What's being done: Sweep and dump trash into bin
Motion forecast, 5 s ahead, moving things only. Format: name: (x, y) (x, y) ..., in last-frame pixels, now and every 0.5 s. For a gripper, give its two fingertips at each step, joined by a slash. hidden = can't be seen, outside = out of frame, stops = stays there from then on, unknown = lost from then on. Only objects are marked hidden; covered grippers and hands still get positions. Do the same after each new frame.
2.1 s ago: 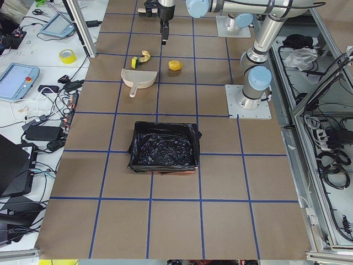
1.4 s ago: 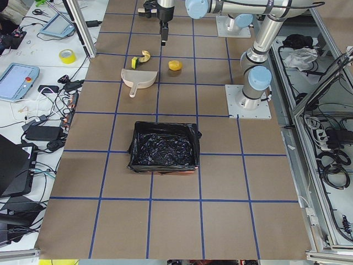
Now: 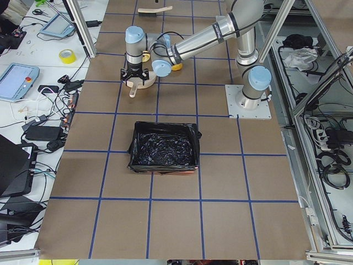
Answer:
beige hand brush with black bristles: (154, 11) (154, 11) (154, 11) (154, 11) (154, 11) (152, 14) (149, 16) (148, 21) (148, 34) (149, 47) hidden
robot's left gripper: (128, 85)/(143, 84) (121, 88)/(136, 90) (121, 91)/(136, 93) (122, 91)/(136, 92) (124, 92)/(138, 92) (129, 92)/(135, 93) stops
robot's right gripper: (156, 3)/outside (159, 10)/(162, 4) (162, 14)/(164, 8) (164, 14)/(165, 9) (164, 14)/(165, 10) (164, 12)/(164, 10) (160, 11)/(160, 9) (161, 24)/(161, 22) (162, 37)/(162, 35) (160, 48)/(160, 46) (159, 55)/(160, 53)

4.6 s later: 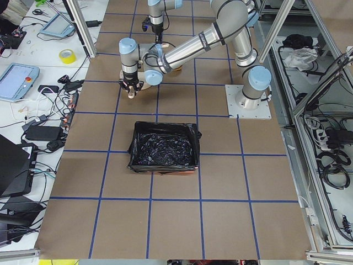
beige dustpan: (137, 81) (137, 81) (137, 81) (137, 81) (137, 80) (142, 79) (152, 79) (164, 81) (169, 82) stops
beige hand brush with black bristles: (149, 50) hidden hidden hidden (153, 50) (161, 45) (177, 41) (187, 48) (185, 58) (185, 63) (184, 66)
robot's left gripper: (130, 94)/(135, 95) (130, 94)/(135, 95) (130, 94)/(135, 95) (130, 94)/(135, 94) (130, 93)/(135, 94) (132, 92)/(138, 93) (144, 90)/(150, 91) (159, 95)/(165, 96) (166, 95)/(171, 96) stops
robot's right gripper: (160, 50)/(160, 48) (158, 57)/(159, 55) (157, 65)/(158, 63) (159, 69)/(160, 67) (162, 65)/(163, 63) (170, 49)/(172, 47) (189, 42)/(190, 40) (201, 50)/(201, 48) (201, 58)/(202, 56) (197, 68)/(197, 65) (196, 72)/(197, 70)

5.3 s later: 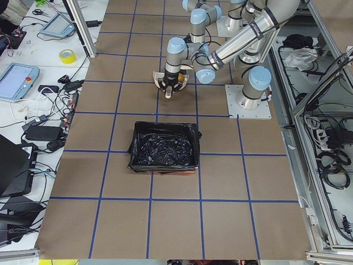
beige dustpan: (170, 81) (166, 81) (161, 82) (157, 87) (158, 111) (159, 135) (160, 146) (154, 131) (132, 102) (127, 81) (127, 73)
beige hand brush with black bristles: (184, 68) (179, 58) (174, 47) (169, 37) (162, 24) (155, 12) (151, 6) (153, 9) stops
yellow-green sponge piece: hidden hidden hidden (151, 85) (157, 106) (163, 127) (165, 145) (163, 152) (163, 146) stops
curved croissant piece: hidden hidden hidden (152, 87) (154, 109) (156, 130) (155, 146) (152, 151) stops
yellow-orange potato-like lump: (178, 77) hidden hidden hidden hidden hidden (175, 141) (175, 136) stops
robot's left gripper: (166, 94)/(171, 95) (165, 95)/(170, 95) (160, 95)/(166, 95) (157, 104)/(163, 104) (168, 134)/(174, 132) (175, 157)/(183, 156) (164, 151)/(173, 151) (151, 134)/(161, 136) (119, 98)/(127, 102) (119, 87)/(126, 89) (124, 87)/(130, 88)
robot's right gripper: (197, 71)/(198, 69) (195, 65)/(195, 62) (191, 54)/(192, 52) (181, 39)/(182, 37) (171, 20)/(172, 18) (166, 5)/(166, 4) (162, 7)/(162, 5) (164, 11)/(164, 9) (165, 12)/(165, 10) (166, 12)/(166, 10) (165, 12)/(165, 7)

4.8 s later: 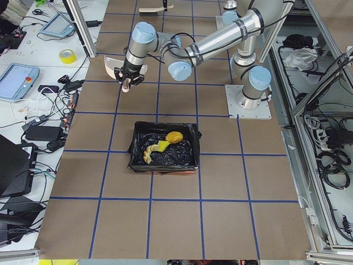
beige dustpan: (125, 71) (130, 76) (134, 81) (136, 84) stops
robot's left gripper: (122, 86)/(128, 88) (127, 91)/(132, 92) (130, 97)/(135, 98) (130, 97)/(135, 98) (130, 96)/(135, 97) (128, 96)/(137, 97) (125, 85)/(140, 87) (137, 71)/(153, 69) (152, 58)/(163, 50) (159, 49)/(164, 39) (161, 47)/(162, 36)
robot's right gripper: (166, 12)/(166, 10) (163, 9)/(163, 4) (159, 2)/outside outside outside outside outside stops

